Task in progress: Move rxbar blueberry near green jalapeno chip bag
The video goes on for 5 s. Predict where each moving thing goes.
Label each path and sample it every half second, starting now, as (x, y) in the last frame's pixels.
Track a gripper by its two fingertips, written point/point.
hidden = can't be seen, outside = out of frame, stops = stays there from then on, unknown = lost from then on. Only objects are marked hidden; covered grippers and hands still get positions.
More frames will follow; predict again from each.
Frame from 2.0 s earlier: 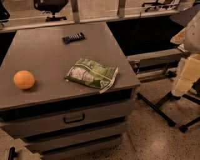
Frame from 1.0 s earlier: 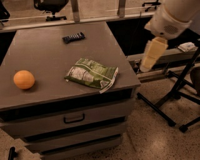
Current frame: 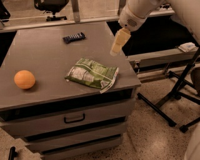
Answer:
dark blue rxbar blueberry bar: (74, 38) (74, 38) (74, 38) (74, 38) (74, 38) (74, 38) (74, 38) (74, 38) (74, 38) (72, 39) (69, 41)
robot gripper with yellow fingers: (113, 54)/(119, 21) (107, 51)/(112, 18) (94, 42)/(99, 9) (85, 37)/(94, 7) (79, 37)/(91, 12) (75, 40)/(89, 19) (72, 44)/(85, 25) (70, 45)/(82, 28) (69, 45)/(78, 31) (69, 44)/(75, 33) (69, 43)/(73, 35)

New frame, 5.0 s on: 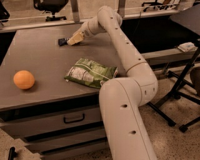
dark blue rxbar blueberry bar: (69, 41) (70, 40) (70, 40) (70, 39) (70, 39) (70, 39) (70, 39) (70, 38) (68, 36) (60, 30) (53, 25)
robot gripper with yellow fingers: (69, 43)/(73, 35) (69, 42)/(72, 36) (69, 42)/(72, 37) (69, 42)/(72, 37) (69, 42)/(72, 37) (69, 42)/(72, 37) (69, 42)/(72, 37) (69, 41)/(71, 36) (67, 38)/(69, 33) (60, 33)/(62, 27) (52, 27)/(55, 21)

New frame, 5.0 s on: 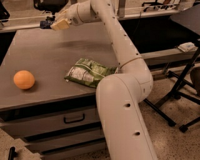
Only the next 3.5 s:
dark blue rxbar blueberry bar: (53, 25) (57, 23) (63, 22) (72, 29) (78, 32) (84, 38) (93, 55) (93, 55)
robot gripper with yellow fingers: (52, 27)/(55, 21) (56, 25)/(59, 19) (62, 24)/(66, 18) (71, 30)/(74, 24) (77, 33)/(80, 26) (81, 35)/(86, 24) (81, 41)/(93, 18) (86, 38)/(99, 12)

